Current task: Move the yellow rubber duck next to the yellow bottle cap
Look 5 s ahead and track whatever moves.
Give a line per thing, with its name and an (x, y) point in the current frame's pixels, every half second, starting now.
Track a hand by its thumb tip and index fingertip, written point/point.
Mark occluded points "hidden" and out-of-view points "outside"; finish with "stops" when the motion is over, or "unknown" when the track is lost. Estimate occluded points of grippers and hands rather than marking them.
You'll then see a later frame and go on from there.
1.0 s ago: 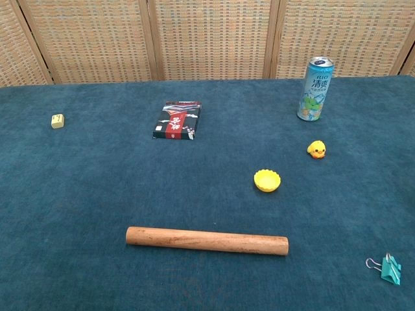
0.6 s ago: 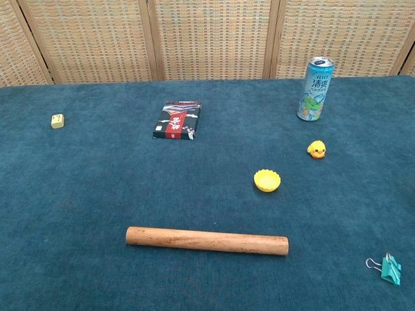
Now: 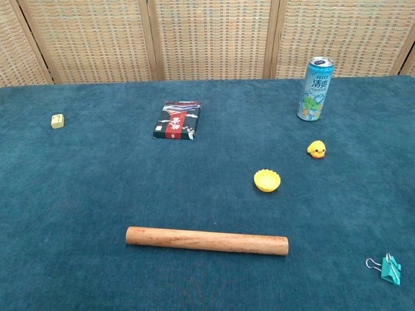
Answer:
yellow rubber duck: (316, 150) (316, 150) (316, 150) (316, 150) (316, 150) (316, 150) (319, 151) (319, 151) (312, 155) (292, 170) (271, 172)
five-fingered robot hand: outside outside (353, 133)/(340, 107) (332, 144)/(322, 123) (319, 150)/(311, 132) (320, 156)/(313, 138) (319, 159)/(314, 143) (317, 159)/(312, 143) (311, 166)/(306, 147) (291, 182)/(283, 162) (270, 183)/(263, 164)

